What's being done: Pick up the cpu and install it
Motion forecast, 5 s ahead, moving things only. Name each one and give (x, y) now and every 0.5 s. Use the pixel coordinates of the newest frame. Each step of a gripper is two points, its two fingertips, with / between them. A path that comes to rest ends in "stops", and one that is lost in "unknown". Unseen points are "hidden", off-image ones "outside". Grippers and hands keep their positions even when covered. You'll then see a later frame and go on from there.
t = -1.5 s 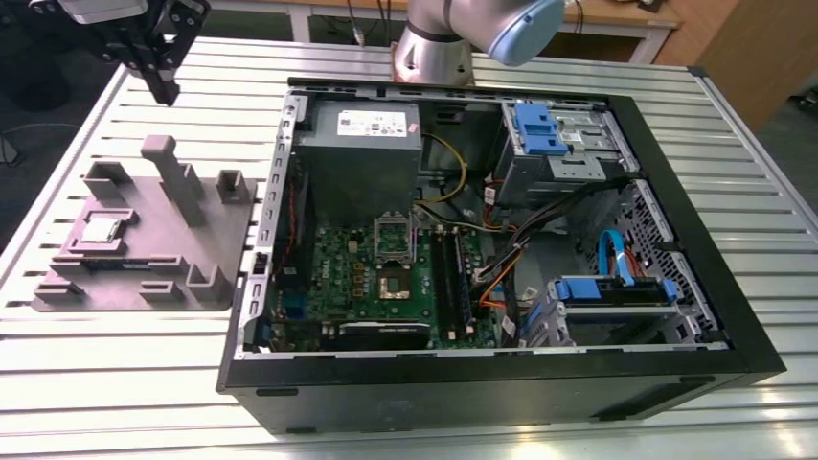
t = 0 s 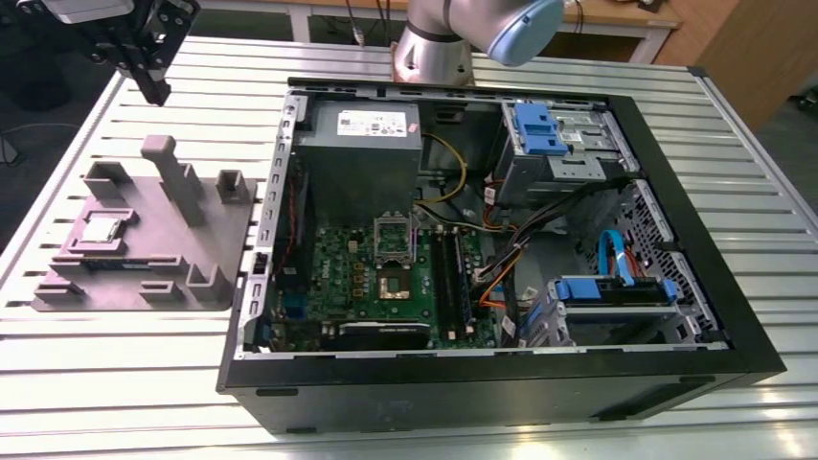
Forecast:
gripper: (164, 106)/(163, 106) (163, 106)/(163, 106) (156, 107)/(156, 107) (151, 106)/(151, 106) (148, 106)/(148, 106) (145, 106)/(145, 106) (141, 106)/(140, 106) (138, 106)/(138, 106) (134, 106)/(134, 106) (130, 106)/(130, 106) (126, 106)/(125, 106)

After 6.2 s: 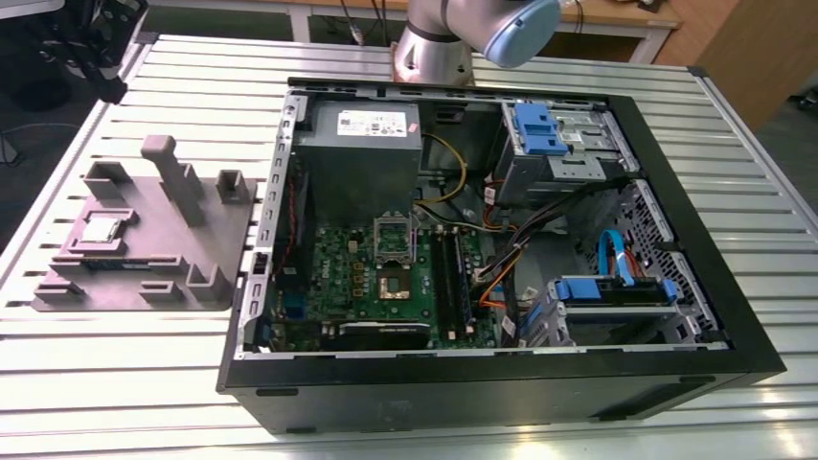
gripper: (120, 106)/(120, 106) (119, 106)/(118, 106) (116, 106)/(116, 106) (113, 106)/(113, 106) (106, 106)/(106, 106) (101, 106)/(101, 106) (97, 106)/(97, 106) (95, 106)/(94, 106) (93, 106)/(93, 106) stops

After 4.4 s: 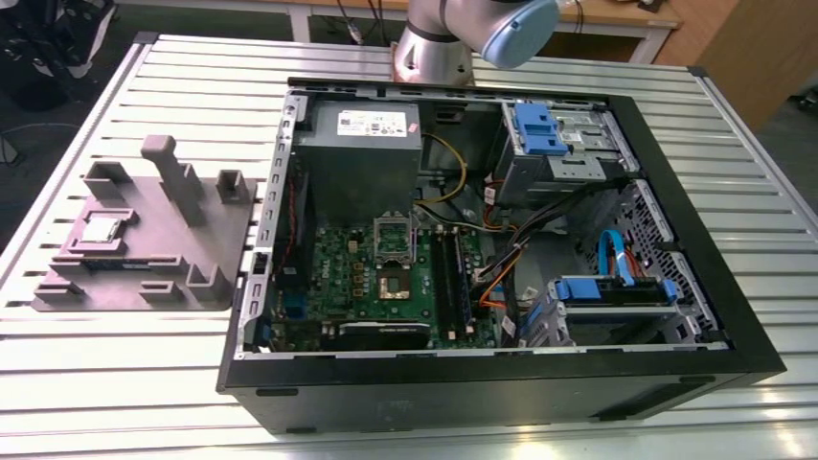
gripper: (91, 106)/(91, 106) (88, 106)/(88, 106) (86, 106)/(86, 106) (85, 106)/(84, 106) (83, 106)/(83, 106) (82, 105)/(82, 105) (80, 105)/(80, 105) (78, 105)/(78, 105) (77, 105)/(76, 105) (73, 105)/(73, 105) (68, 105)/(68, 105)

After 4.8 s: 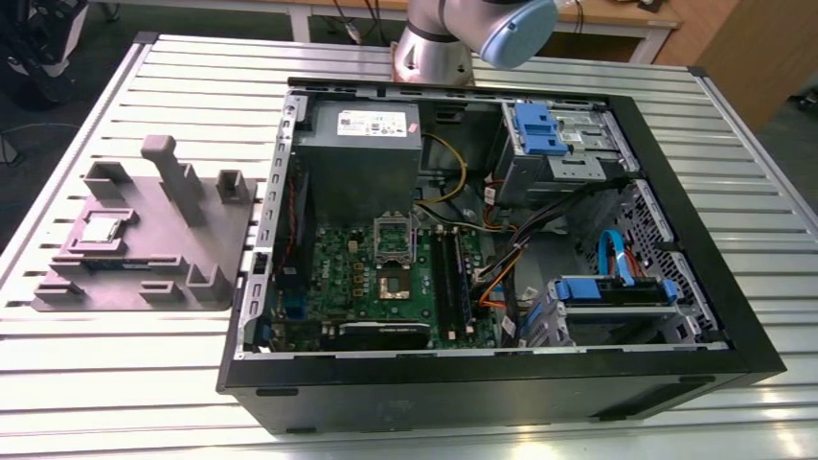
gripper: (70, 105)/(70, 105) (66, 105)/(65, 105) (60, 105)/(60, 105) (57, 105)/(57, 105) (57, 105)/(57, 105) (57, 105)/(57, 105) (54, 105)/(53, 105) (50, 108)/(49, 108) (27, 110)/(26, 110) (11, 111)/(11, 111) (11, 111)/(10, 111)

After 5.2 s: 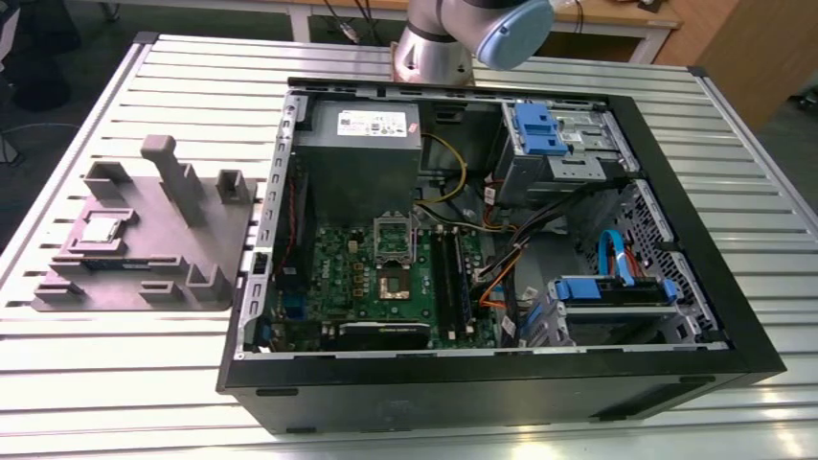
gripper: (11, 111)/(10, 111) (11, 111)/(10, 111) (14, 111)/(8, 111) (25, 111)/outside (35, 109)/outside (42, 107)/outside stops

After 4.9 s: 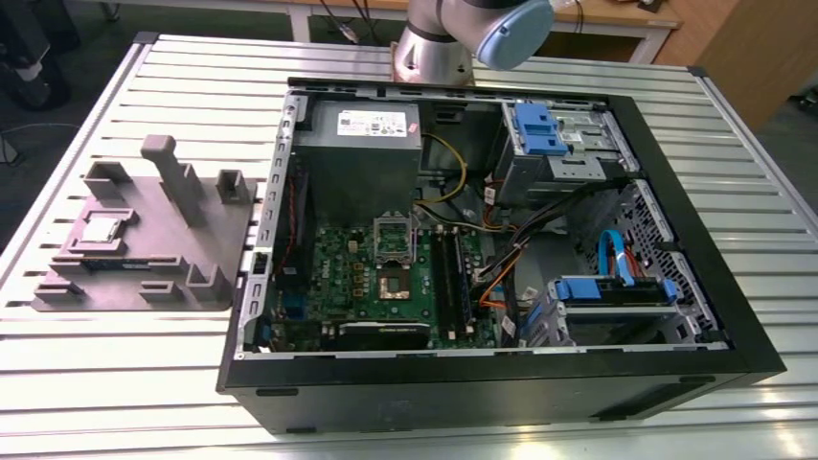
gripper: (45, 110)/outside (47, 113)/outside (49, 115)/outside (50, 116)/outside (51, 117)/outside (56, 124)/outside (57, 125)/outside (58, 127)/outside (60, 133)/outside (63, 138)/outside (67, 142)/outside

